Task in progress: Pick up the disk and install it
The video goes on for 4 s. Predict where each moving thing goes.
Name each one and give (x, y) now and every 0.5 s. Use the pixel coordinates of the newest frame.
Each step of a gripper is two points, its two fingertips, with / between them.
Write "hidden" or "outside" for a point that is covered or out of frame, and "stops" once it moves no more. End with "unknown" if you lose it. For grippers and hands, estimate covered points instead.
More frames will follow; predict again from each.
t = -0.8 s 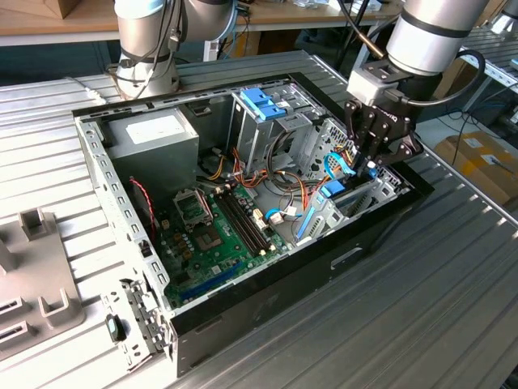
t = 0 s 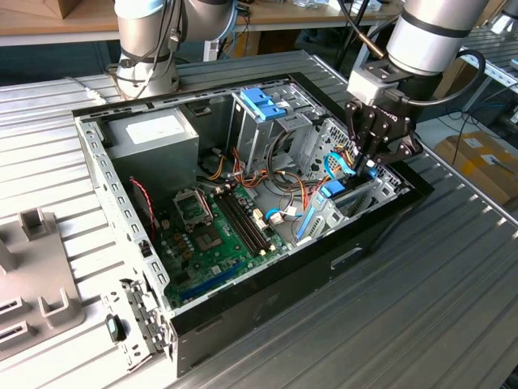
gripper: (361, 167)/(364, 169) (361, 167)/(364, 169) (360, 168)/(363, 171) (359, 169)/(362, 171) (359, 169)/(362, 172) (357, 165)/(366, 173) (361, 159)/(370, 167) (365, 152)/(374, 160) (361, 154)/(370, 162)

